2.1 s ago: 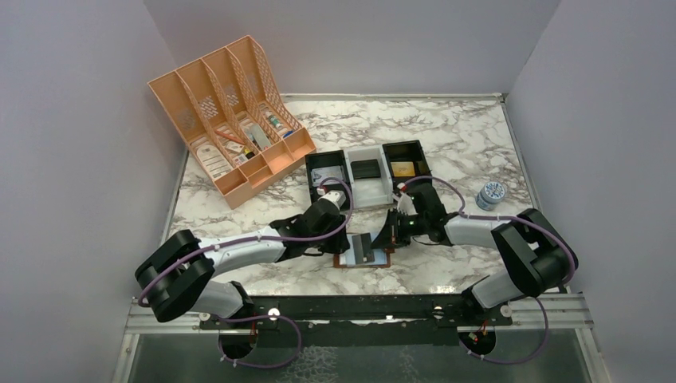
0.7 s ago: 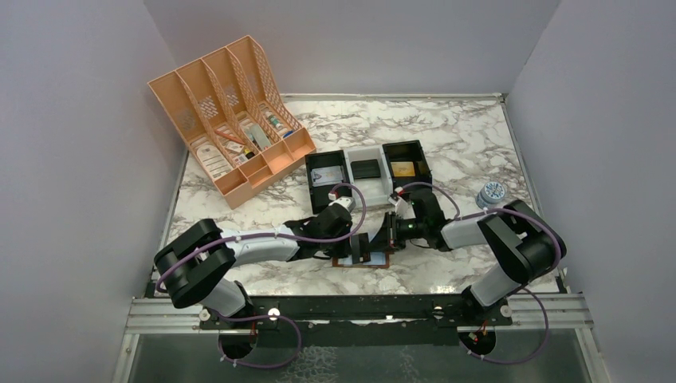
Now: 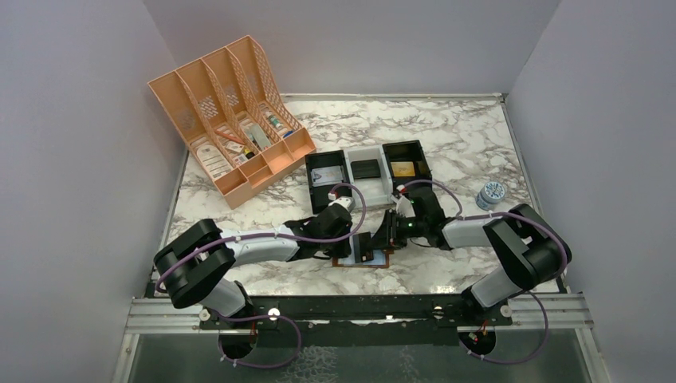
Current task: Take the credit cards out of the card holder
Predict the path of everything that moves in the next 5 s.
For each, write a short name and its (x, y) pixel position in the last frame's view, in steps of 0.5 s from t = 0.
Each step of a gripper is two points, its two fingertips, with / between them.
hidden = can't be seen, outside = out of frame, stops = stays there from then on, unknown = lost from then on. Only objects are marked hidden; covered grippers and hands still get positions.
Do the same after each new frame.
black credit card: (362, 248) (362, 248) (365, 243) (370, 239) (370, 240) (369, 241) (371, 238) (380, 222) (391, 218) (399, 216) (403, 216)
robot's left gripper: (349, 251)/(350, 251) (349, 251)/(350, 251) (349, 251)/(350, 251) (348, 250)/(350, 251) (337, 245)/(350, 248) (346, 248)/(349, 249) (361, 248)/(361, 248) (339, 247)/(346, 249) (347, 240)/(369, 247) (354, 249)/(381, 259) (362, 249)/(389, 262)
robot's right gripper: (367, 246)/(369, 247) (363, 246)/(366, 247) (366, 244)/(367, 244) (371, 237)/(372, 237) (371, 241)/(371, 242) (370, 243)/(371, 243) (370, 244)/(371, 244) (378, 226)/(379, 226) (389, 220)/(390, 220) (395, 218)/(396, 218) (396, 220)/(397, 220)

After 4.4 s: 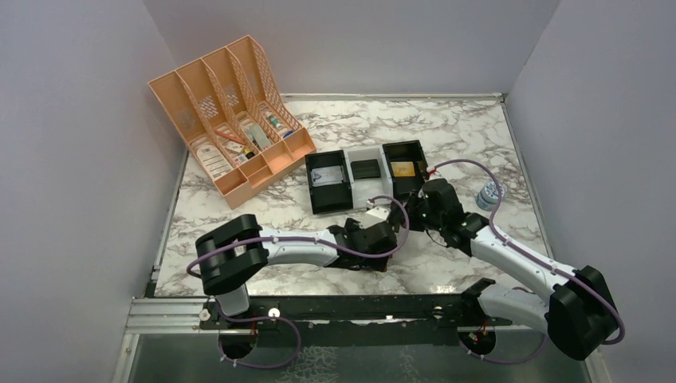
black credit card: (398, 216) (402, 216) (406, 217) (407, 216) (405, 208) (402, 201) (397, 193) (390, 182) (382, 175) (373, 173) (365, 171)
robot's left gripper: (355, 249)/(381, 259) (362, 249)/(389, 262) (368, 253)/(381, 259) (364, 253)/(382, 261) (361, 244)/(390, 258) (335, 225)/(365, 233) (290, 205)/(321, 206) (264, 194)/(296, 195) (251, 198)/(284, 197) (245, 198)/(279, 195) (245, 198)/(278, 195)
robot's right gripper: (395, 218)/(396, 218) (396, 220)/(397, 220) (398, 221)/(399, 221) (399, 219)/(400, 219) (401, 209)/(402, 209) (403, 203)/(404, 203) (397, 195)/(398, 195) (389, 183)/(390, 182) (382, 175)/(383, 174) (363, 178)/(364, 176) (373, 162)/(373, 161)

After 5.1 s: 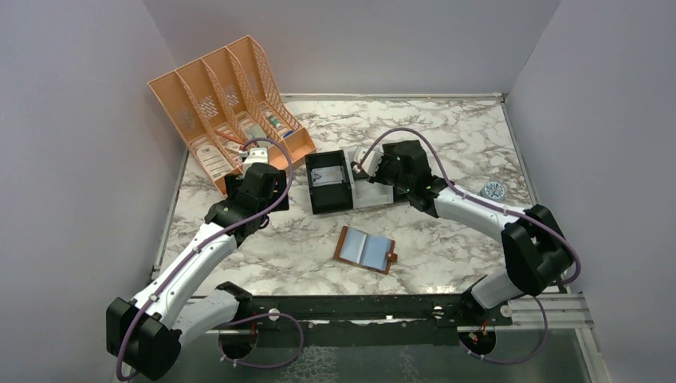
robot's right gripper: (371, 163)/(371, 162) (367, 167)/(367, 165) (367, 165)/(368, 164) (365, 169)/(367, 163) (365, 173)/(366, 166) (361, 170)/(365, 162) (361, 181)/(364, 179) (364, 187)/(366, 186) (362, 178)/(365, 177) (364, 177)/(368, 176) (357, 165)/(362, 163)

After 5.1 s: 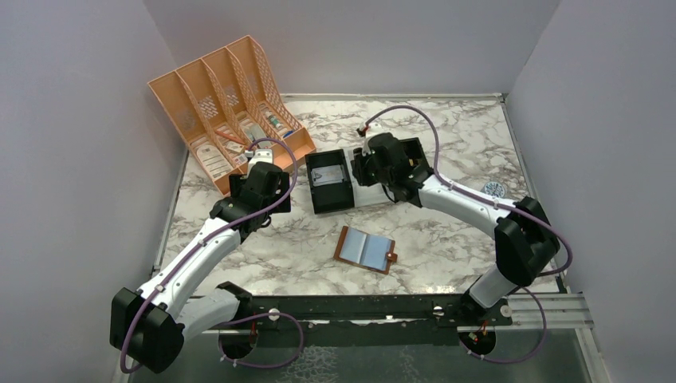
robot's left gripper: (247, 199)/(280, 198) (251, 200)/(283, 200) (320, 218)/(346, 225) (338, 243)/(358, 250) (344, 251)/(357, 255) (350, 251)/(357, 253) (355, 258)/(355, 258) (353, 262)/(353, 262) (353, 263)/(353, 263) (353, 263)/(353, 263) (346, 260)/(355, 262)
robot's right gripper: (353, 173)/(359, 170) (341, 205)/(348, 201) (379, 246)/(396, 244) (379, 261)/(393, 262) (379, 268)/(390, 270) (378, 262)/(388, 264) (379, 258)/(390, 260) (379, 257)/(391, 258) (374, 258)/(383, 258) (368, 254)/(369, 254) (376, 242)/(390, 241)

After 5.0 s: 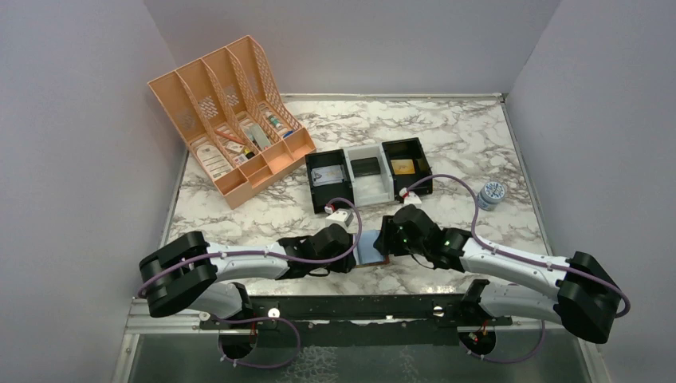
robot's left gripper: (347, 260)/(355, 262) (318, 239)/(348, 246) (263, 194)/(297, 192) (233, 182)/(268, 177) (219, 172)/(255, 161) (215, 170)/(252, 162) (212, 170)/(250, 162) (214, 170)/(252, 162) stops
robot's right gripper: (375, 243)/(389, 242) (389, 209)/(415, 209) (409, 171)/(434, 172) (411, 139)/(443, 132) (418, 137)/(452, 128) (416, 139)/(450, 131) (416, 141)/(450, 133) (416, 144)/(451, 135) (417, 146)/(451, 137) stops

